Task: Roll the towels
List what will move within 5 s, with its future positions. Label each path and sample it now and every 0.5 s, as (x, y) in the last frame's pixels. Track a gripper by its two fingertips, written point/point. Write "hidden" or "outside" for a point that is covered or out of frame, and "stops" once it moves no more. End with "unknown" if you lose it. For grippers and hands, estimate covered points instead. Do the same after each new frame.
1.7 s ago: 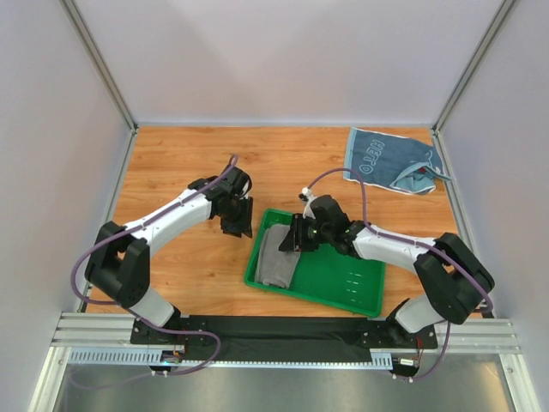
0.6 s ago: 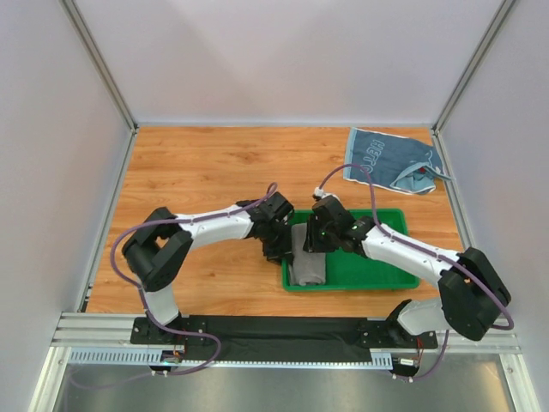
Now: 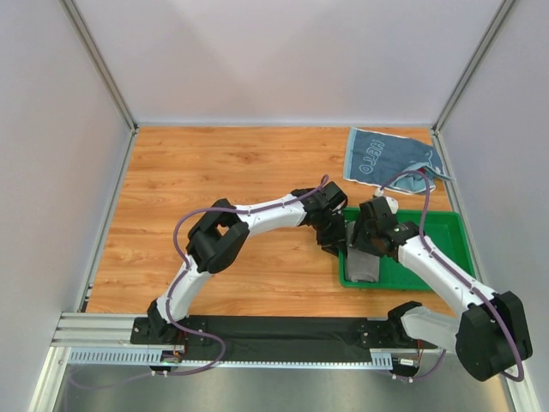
green plastic tray: (407, 249) (409, 252) (411, 256) (413, 256) (420, 257) stops
rolled gray towel: (363, 251) (365, 254) (367, 257) (370, 257) (377, 258) stops
blue patterned towel: (394, 161) (394, 161) (394, 161) (394, 161) (394, 161) (392, 161) (331, 158) (271, 170) (228, 265) (241, 263) (251, 262)
robot's left gripper: (343, 256)/(348, 256) (346, 259)/(351, 258) (337, 249)/(350, 245) (337, 258)/(342, 256) (355, 263)/(362, 262) (321, 271)/(329, 270) (289, 276)/(295, 275) (216, 249)/(226, 245) (191, 252)/(209, 244) (197, 280)/(215, 271) (212, 277)/(233, 270)
robot's right gripper: (350, 245)/(365, 249) (352, 248)/(373, 257) (353, 231)/(377, 241) (379, 198)/(400, 211) (390, 179)/(407, 190) (392, 178)/(407, 186) (381, 181)/(381, 181) (233, 164)/(233, 164) (298, 247)/(298, 247) (323, 233)/(323, 233) (335, 239)/(335, 239)

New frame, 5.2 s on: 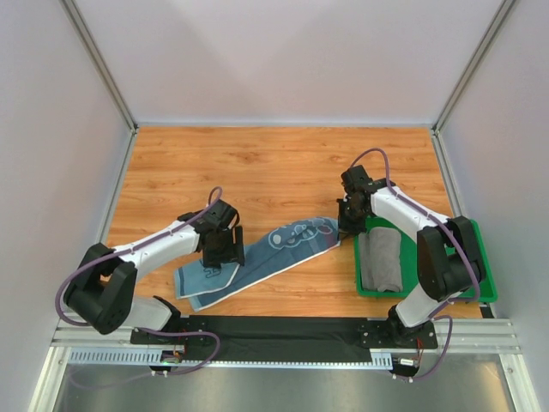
blue patterned towel: (254, 262) (258, 263) (259, 263) (260, 264) (261, 264) (266, 231) (266, 226) stops
robot's left gripper: (222, 267)/(243, 264) (236, 270)/(248, 270) (244, 272)/(257, 273) (244, 278)/(255, 279) (248, 275)/(248, 275) (240, 197)/(240, 197) (197, 201)/(212, 202) (213, 270)/(231, 267) (221, 268)/(235, 263) (213, 270)/(229, 265) (211, 276)/(226, 272)
robot's right gripper: (339, 239)/(339, 239) (339, 239)/(339, 239) (339, 239)/(339, 239) (338, 239)/(338, 239) (338, 239)/(338, 239) (331, 236)/(331, 236) stops

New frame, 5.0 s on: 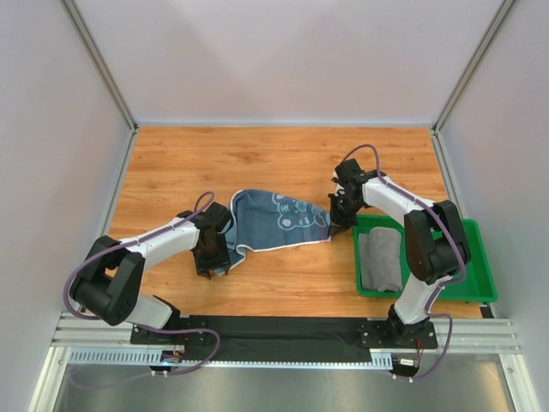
blue patterned towel: (267, 225) (268, 224) (272, 218) (261, 186) (250, 157) (249, 206) (249, 209) (249, 209) (247, 209) (240, 210) (240, 210)
robot's left gripper: (212, 277)/(226, 273) (218, 274)/(218, 274) (212, 237)/(212, 237) (179, 172)/(179, 172) (170, 161)/(170, 161) (173, 241)/(181, 238) (186, 234)/(191, 231) (174, 244)/(177, 242) (166, 244)/(170, 242) (171, 239)/(173, 238) (172, 239)/(174, 238)
robot's right gripper: (330, 235)/(330, 235) (330, 235)/(330, 235) (332, 231)/(332, 231) (319, 171)/(319, 171) (318, 177)/(318, 177) (314, 227)/(326, 233) (311, 181)/(324, 185) (316, 197)/(330, 202) (303, 200)/(308, 202) (289, 198)/(289, 198) (280, 214)/(297, 207)

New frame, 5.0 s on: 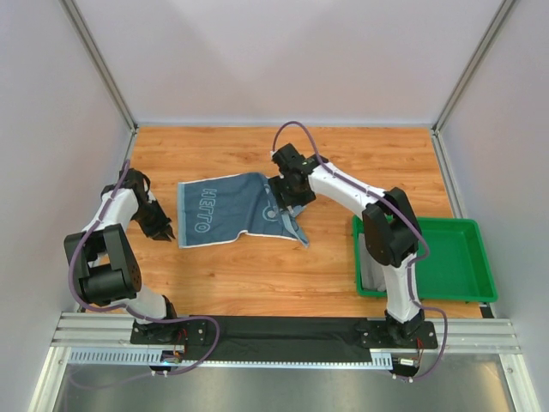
blue patterned towel: (240, 209) (240, 209) (240, 209) (248, 208) stops
robot's left gripper: (172, 239)/(174, 238) (173, 239)/(175, 237) (174, 238)/(176, 237) (176, 236)/(178, 235) (180, 237)/(182, 235) (172, 254)/(193, 241) (172, 257)/(191, 242) (171, 254)/(189, 239) (171, 253)/(188, 239) (171, 252)/(188, 239) (172, 253)/(184, 243)
robot's right gripper: (284, 210)/(302, 204) (301, 203)/(315, 206) (302, 206)/(308, 207) (318, 176)/(318, 176) (330, 178)/(345, 183) (316, 233)/(330, 236) (316, 238)/(324, 240) (312, 234)/(324, 237) (318, 232)/(328, 234) (323, 233)/(323, 233) (327, 234)/(327, 234)

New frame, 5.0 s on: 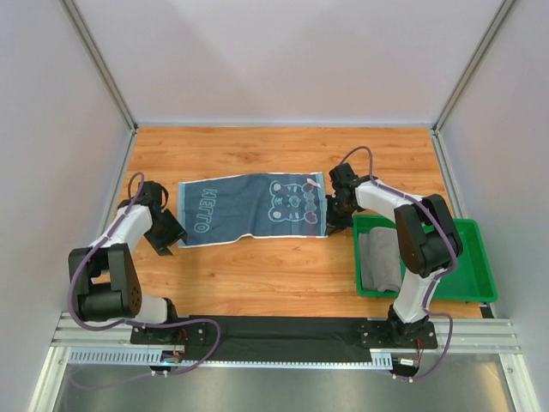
robot's left gripper: (173, 253)/(185, 243) (174, 254)/(185, 246) (178, 243)/(178, 243) (169, 239)/(175, 235) (171, 246)/(178, 241) (173, 244)/(173, 244) (177, 246)/(177, 246) (170, 216)/(170, 216) (173, 210)/(173, 210) (172, 200)/(172, 200) (174, 194)/(174, 194)
robot's right gripper: (327, 234)/(327, 234) (328, 234)/(328, 234) (329, 236)/(329, 236) (334, 239)/(334, 239) (334, 238)/(334, 238) (334, 239)/(334, 239) (338, 245)/(338, 245) (337, 221)/(337, 221) (330, 197)/(330, 197) (327, 190)/(327, 190) (330, 184)/(330, 184)

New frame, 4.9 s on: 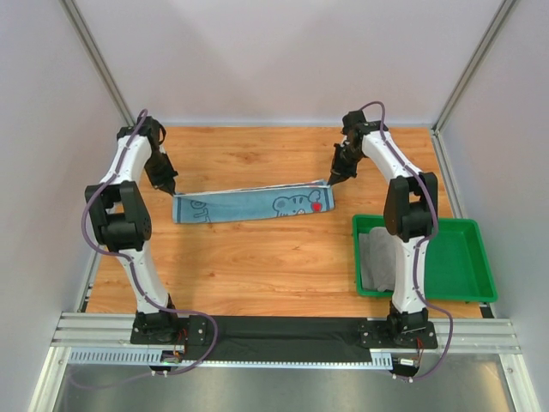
blue patterned towel: (254, 203) (253, 200) (252, 200) (252, 200) (252, 200) (255, 200) (261, 201) (262, 202) (247, 201) (240, 202) (234, 203)
robot's left gripper: (174, 194)/(174, 194) (176, 189)/(176, 189) (165, 183)/(178, 178) (164, 220)/(174, 216) (166, 222)/(177, 217) (167, 221)/(176, 217) (173, 230)/(183, 226) (176, 239)/(187, 235) (173, 239)/(183, 235) stops
robot's right gripper: (331, 184)/(331, 184) (328, 182)/(329, 182) (337, 180)/(350, 186) (326, 195)/(341, 204) (320, 201)/(336, 210) (327, 204)/(328, 205) (347, 204)/(347, 204) (314, 185)/(314, 185) (268, 176)/(268, 176) (239, 189)/(239, 189) (218, 193)/(218, 193)

